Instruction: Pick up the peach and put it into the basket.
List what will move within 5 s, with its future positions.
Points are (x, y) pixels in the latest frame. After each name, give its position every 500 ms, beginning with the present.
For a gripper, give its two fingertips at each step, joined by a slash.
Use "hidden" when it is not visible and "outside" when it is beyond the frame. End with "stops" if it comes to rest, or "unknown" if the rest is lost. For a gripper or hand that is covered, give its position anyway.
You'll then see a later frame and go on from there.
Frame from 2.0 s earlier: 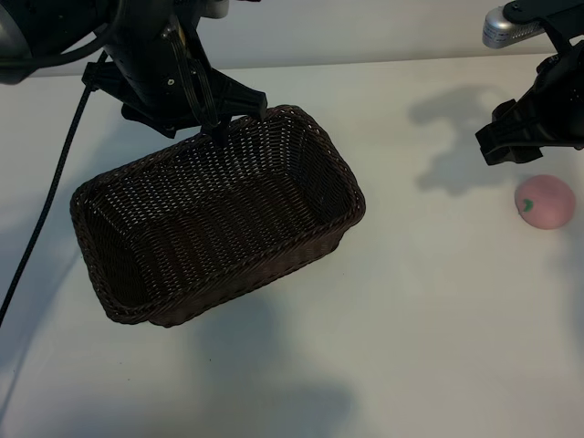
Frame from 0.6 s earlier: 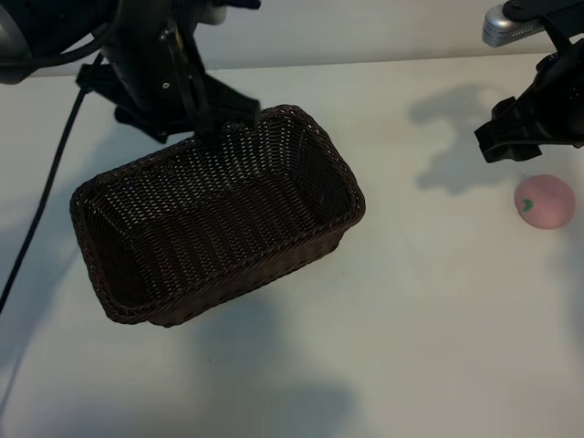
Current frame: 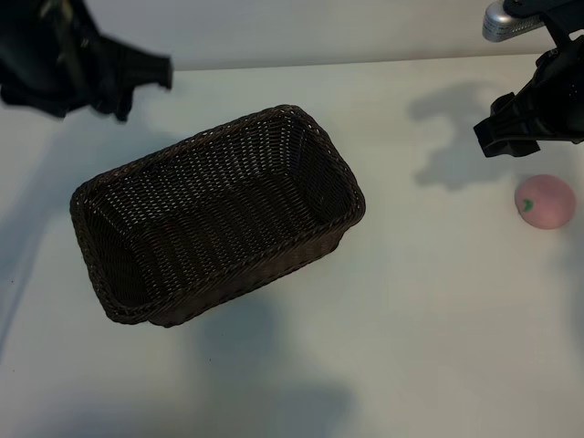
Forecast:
dark brown wicker basket: (217, 215) (217, 215) (217, 215) (218, 215) (219, 215) (223, 216) (231, 220) (240, 218) (249, 210) (257, 203) (268, 163)
left gripper: (122, 120)/(60, 117) (99, 228)/(41, 236) (106, 248)/(51, 261) (122, 252)/(63, 267) (137, 255)/(74, 273) (141, 257)/(85, 274) (130, 257)/(95, 269) (127, 249)/(103, 257) (132, 229)/(109, 237) (138, 209)/(114, 216) (150, 163)/(126, 172)

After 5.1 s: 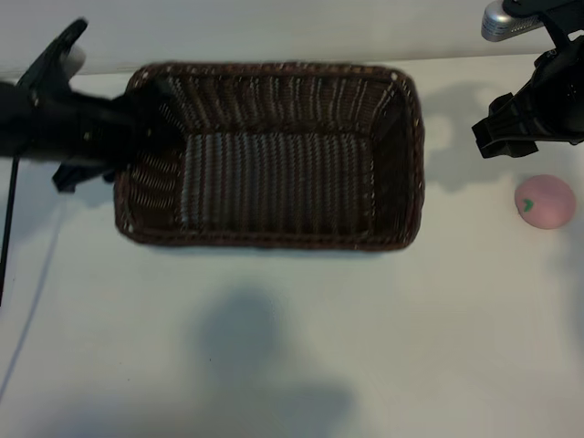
dark brown wicker basket: (270, 156) (306, 132) (338, 149) (338, 152) (341, 156) (344, 161) stops
left gripper: (151, 155)/(128, 164) (199, 139)/(176, 147) (234, 154)/(212, 162) (235, 157)/(213, 165) (244, 147)/(207, 164) (235, 134)/(184, 156) (190, 136)/(131, 148) (32, 116)/(5, 123) outside outside outside

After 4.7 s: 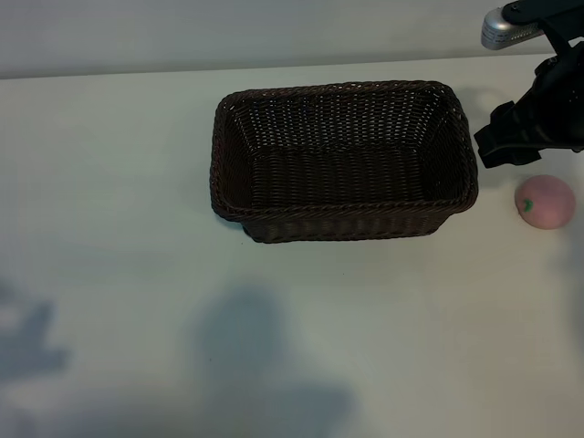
pink peach: (545, 202) (545, 202) (545, 202) (545, 202) (545, 202) (544, 202) (544, 203) (567, 183) (580, 102) (452, 115) (389, 142)
right gripper: (518, 164)/(577, 151) (518, 164)/(577, 151) (518, 164)/(577, 151) (520, 161)/(578, 149) (542, 162)/(581, 153) (549, 176)/(582, 170) (539, 199)/(577, 192) (563, 178)/(582, 171) (579, 97)/(582, 90) (451, 108)/(479, 97) (384, 135)/(410, 127)

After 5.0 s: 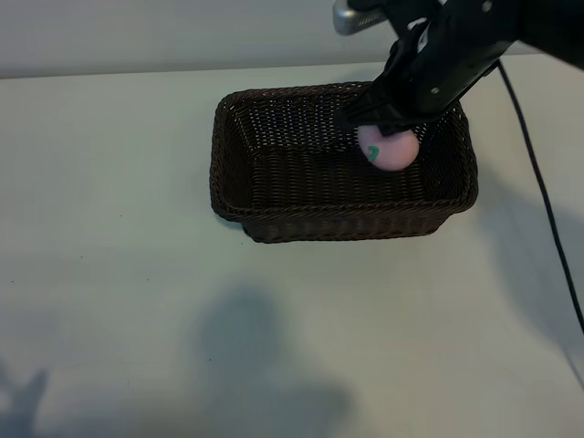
pink peach: (389, 142) (374, 170) stops
right gripper: (384, 135)/(410, 127) (370, 166)/(395, 158) (352, 180)/(404, 164) (380, 100)/(436, 88) outside outside outside outside outside outside outside

